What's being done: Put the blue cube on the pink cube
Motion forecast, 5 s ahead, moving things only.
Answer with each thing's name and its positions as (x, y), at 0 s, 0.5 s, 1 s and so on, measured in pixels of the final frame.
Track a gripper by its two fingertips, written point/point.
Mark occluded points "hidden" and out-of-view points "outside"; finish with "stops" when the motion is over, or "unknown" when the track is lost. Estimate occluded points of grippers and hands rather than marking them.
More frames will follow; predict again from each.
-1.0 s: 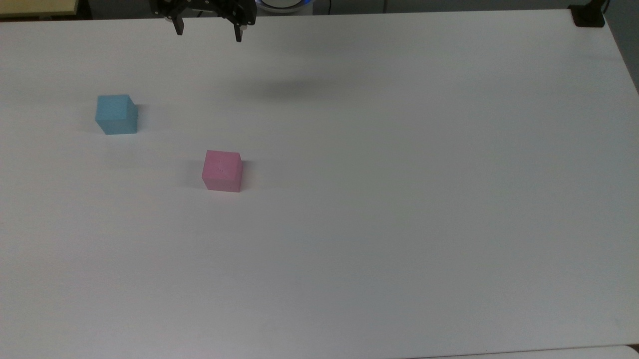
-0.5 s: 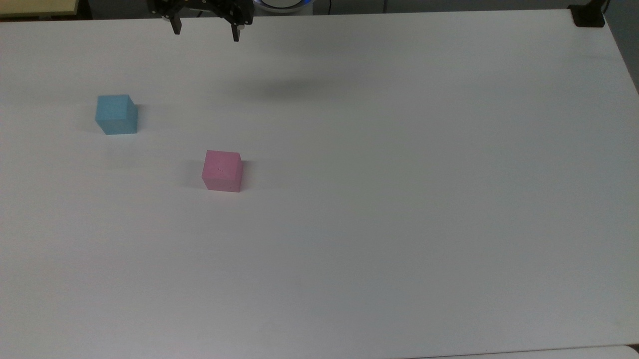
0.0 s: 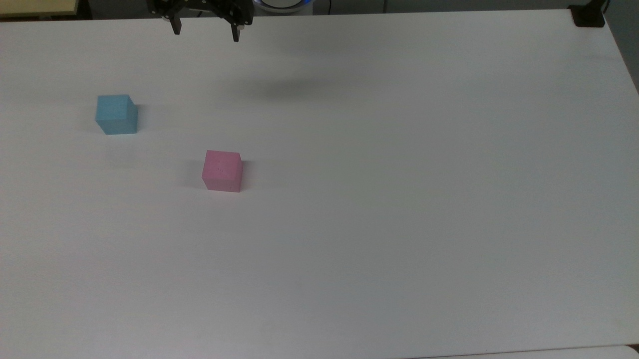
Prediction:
blue cube: (117, 115) (117, 115) (117, 115) (117, 115) (117, 115) (109, 120) (109, 121) (107, 121) (115, 119) (148, 128) (201, 146)
gripper: (180, 32)/(232, 38) (172, 31)/(225, 38) (104, 38)/(155, 44) (72, 72)/(119, 75) (81, 95)/(125, 95) (86, 105)/(126, 107) (87, 106)/(130, 109) (88, 108)/(130, 111) (92, 117)/(120, 119) (152, 122)/(183, 123) (205, 140)/(235, 140)

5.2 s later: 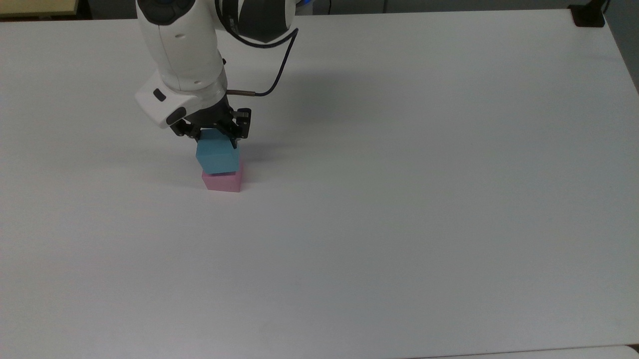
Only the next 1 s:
gripper: (204, 143)/(233, 143) (201, 145)/(235, 146) (190, 126)/(237, 133)

